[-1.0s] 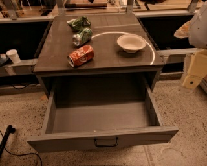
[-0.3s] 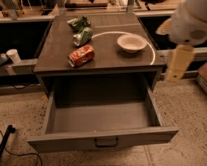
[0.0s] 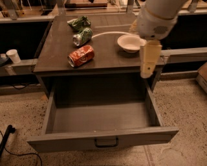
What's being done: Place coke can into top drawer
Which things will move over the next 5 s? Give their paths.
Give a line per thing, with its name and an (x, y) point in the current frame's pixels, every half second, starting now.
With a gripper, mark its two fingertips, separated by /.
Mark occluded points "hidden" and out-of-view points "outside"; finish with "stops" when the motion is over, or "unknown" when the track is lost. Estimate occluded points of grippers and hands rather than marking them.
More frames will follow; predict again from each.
red coke can: (81, 56) (81, 56) (81, 56) (81, 56) (81, 56) (81, 56) (81, 54) (84, 55) (90, 51) (101, 52) (113, 53)
robot gripper: (145, 77)/(130, 32) (119, 76)/(96, 39) (101, 76)/(72, 46) (88, 74)/(57, 51) (84, 70)/(57, 49) (84, 66)/(63, 48) (84, 63)/(74, 50) (87, 63)/(77, 51) (93, 60)/(83, 46) (102, 61)/(95, 45) (112, 63)/(107, 44)

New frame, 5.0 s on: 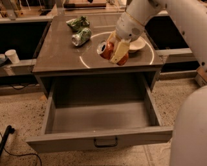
red coke can: (113, 53) (113, 57) (113, 61) (111, 68) (104, 81) (99, 88) (94, 95) (90, 102) (86, 107) stops
robot gripper: (112, 63)/(107, 44) (111, 66)/(107, 48) (109, 69)/(108, 51) (107, 76)/(106, 58) (100, 89)/(101, 71) (94, 95)/(96, 78) (88, 102)/(91, 86) (84, 108)/(87, 93) (81, 113)/(83, 99) stops

